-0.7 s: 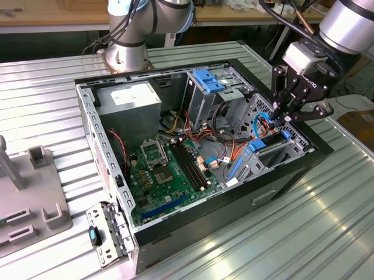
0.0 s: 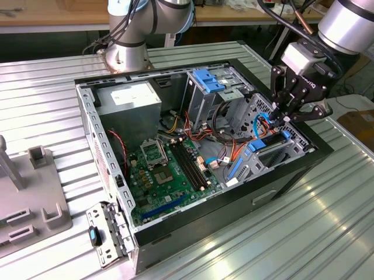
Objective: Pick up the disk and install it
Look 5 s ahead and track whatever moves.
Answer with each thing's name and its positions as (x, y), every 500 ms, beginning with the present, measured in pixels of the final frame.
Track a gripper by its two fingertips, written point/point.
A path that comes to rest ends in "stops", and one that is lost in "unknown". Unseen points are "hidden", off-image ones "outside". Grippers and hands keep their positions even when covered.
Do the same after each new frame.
gripper: (273, 118)/(277, 123) (273, 118)/(277, 123) (274, 118)/(279, 123) (271, 122)/(275, 127) (270, 123)/(274, 128) (271, 125)/(272, 127) (270, 127)/(272, 130) (272, 129)/(274, 132) stops

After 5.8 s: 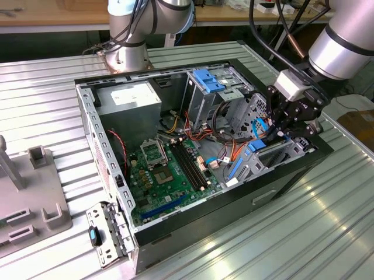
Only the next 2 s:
gripper: (270, 134)/(272, 137) (270, 135)/(272, 137) (268, 127)/(278, 138) (272, 121)/(282, 133) (268, 115)/(278, 126)

